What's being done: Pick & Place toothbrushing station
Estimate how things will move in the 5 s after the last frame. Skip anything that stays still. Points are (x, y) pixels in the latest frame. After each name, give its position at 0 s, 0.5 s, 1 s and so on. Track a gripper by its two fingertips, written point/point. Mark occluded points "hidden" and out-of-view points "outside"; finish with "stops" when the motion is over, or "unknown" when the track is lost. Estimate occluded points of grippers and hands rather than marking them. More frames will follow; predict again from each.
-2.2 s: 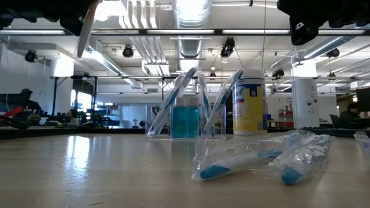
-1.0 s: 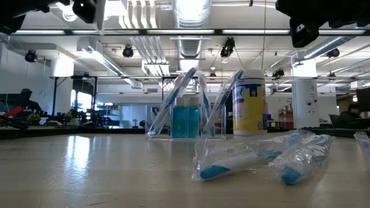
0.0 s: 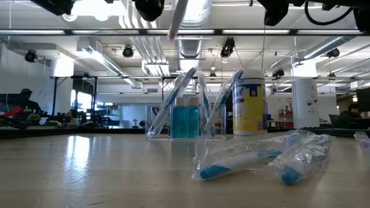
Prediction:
wrapped pink toothbrush: (180, 8) (203, 12) (215, 18) (221, 16) (246, 10) (287, 8) (296, 14) (280, 20) (237, 38) (217, 77) (212, 94)
robot's left gripper: outside outside outside outside (164, 2)/outside (118, 7)/(117, 5) (115, 4)/(115, 3) (119, 11)/(118, 10) (121, 20)/(121, 19) stops
robot's right gripper: outside outside outside outside outside outside outside outside (234, 22)/(234, 23) (218, 65)/(218, 66) (209, 79)/(210, 80)

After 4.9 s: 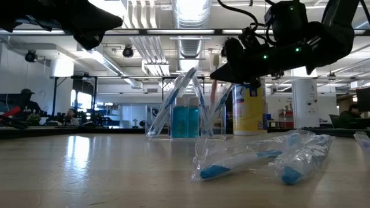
wrapped pink toothbrush: (213, 92) (208, 99) stops
wrapped blue toothbrush: (250, 157) (250, 157) (250, 157) (250, 157) (250, 157) (250, 157) (250, 157) (250, 156) (246, 135) (241, 110) (184, 60)
robot's left gripper: (121, 21)/(121, 19) (121, 21)/(121, 20) (122, 21)/(121, 20) (120, 19)/(120, 19) (142, 27)/(142, 27) (213, 34)/(212, 32) (251, 106)/(263, 102) (266, 140)/(286, 140) (255, 150)/(268, 153) (261, 130)/(261, 130) (233, 9)/(233, 9)
robot's right gripper: (211, 76)/(211, 77) (206, 72)/(211, 77) outside/(221, 10) outside (288, 11)/(288, 11) (285, 22)/(285, 22) (285, 12)/(285, 12) stops

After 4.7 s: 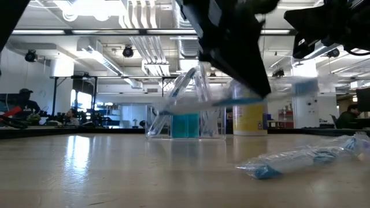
wrapped blue toothbrush: (239, 100) (147, 34) (102, 13) (89, 23) (87, 17) (122, 17) (151, 41) (156, 63) (161, 84) (163, 98) (160, 102)
robot's left gripper: (263, 92)/(264, 92) outside outside (96, 0)/outside outside outside (153, 28)/(153, 28) (178, 51)/(178, 51) (176, 76)/(176, 76) (165, 87)/(165, 87) (162, 96)/(162, 96)

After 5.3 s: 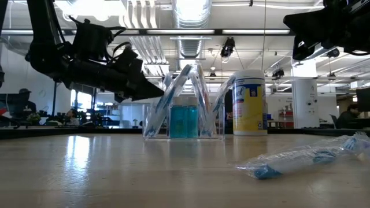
wrapped blue toothbrush: (306, 158) (306, 158) (306, 158) (306, 158) (306, 158) (306, 158) (294, 130) (277, 96) (261, 61) (167, 6) (153, 9)
robot's left gripper: (162, 94)/(163, 93) (164, 70)/(166, 64) (151, 32)/(148, 22) outside (242, 10)/(243, 5) (307, 101)/(329, 90) (302, 158)/(324, 164) (290, 133)/(291, 133) (258, 56)/(258, 56) outside outside

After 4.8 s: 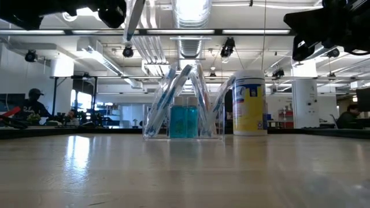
wrapped blue toothbrush: (138, 7) (175, 13) (196, 18) (207, 18) (213, 18) (219, 21) (247, 19) (275, 25) (292, 40) (292, 44) (270, 39)
robot's left gripper: outside outside (202, 3)/(202, 3) outside outside (217, 2)/(217, 2) (190, 12)/(189, 5) (132, 9)/(132, 9) (115, 10)/(114, 9) (119, 16)/(119, 15) (120, 23)/(119, 22)
robot's right gripper: (284, 18)/(284, 18) (279, 10)/(276, 13) outside/(236, 8) outside outside outside outside outside (295, 27)/(294, 27) (287, 38)/(287, 38) (271, 32)/(271, 32)

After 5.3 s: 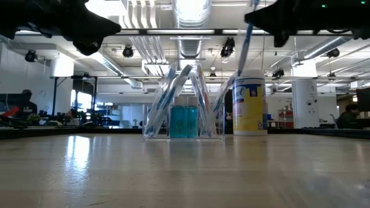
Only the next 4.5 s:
wrapped blue toothbrush: (249, 34) (219, 58) (209, 84) (208, 97) (214, 98) (218, 98) stops
robot's left gripper: (120, 27)/(119, 26) (117, 34)/(117, 34) (118, 34)/(117, 33) (118, 34)/(117, 33) (118, 33)/(117, 33) (118, 33)/(117, 32) (116, 35)/(115, 34) (113, 20)/(113, 19) (137, 23)/(137, 22) outside
robot's right gripper: (246, 19)/(246, 19) (213, 49)/(213, 49) (203, 71)/(203, 72) (201, 86)/(201, 86) (202, 74)/(206, 78) (228, 6)/(227, 14) outside outside (307, 4)/(307, 4) (299, 24)/(299, 24)

